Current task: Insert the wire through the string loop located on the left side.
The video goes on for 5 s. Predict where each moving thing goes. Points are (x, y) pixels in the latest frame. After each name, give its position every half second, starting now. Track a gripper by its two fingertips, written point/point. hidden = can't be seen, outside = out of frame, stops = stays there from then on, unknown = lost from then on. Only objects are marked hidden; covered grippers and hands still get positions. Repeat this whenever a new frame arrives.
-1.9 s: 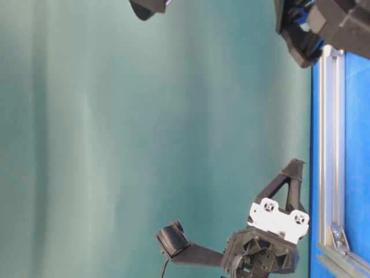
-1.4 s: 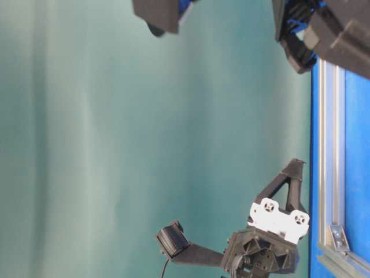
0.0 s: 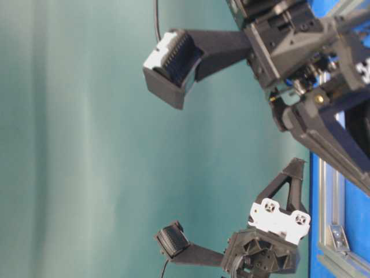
left gripper: (305, 162)/(302, 160) (305, 162)/(303, 160) (305, 162)/(303, 160) (305, 162)/(303, 160) (305, 162)/(303, 160) (305, 162)/(303, 160) (305, 162)/(303, 161) (305, 169)/(303, 168) (302, 194)/(300, 193) outside outside

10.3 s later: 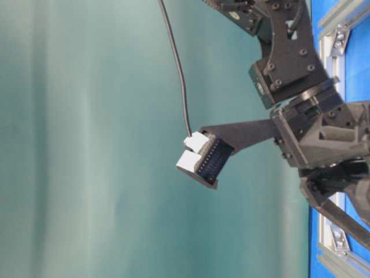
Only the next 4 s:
right gripper: outside outside outside outside outside (258, 276)/(261, 274) (242, 270)/(246, 268) stops

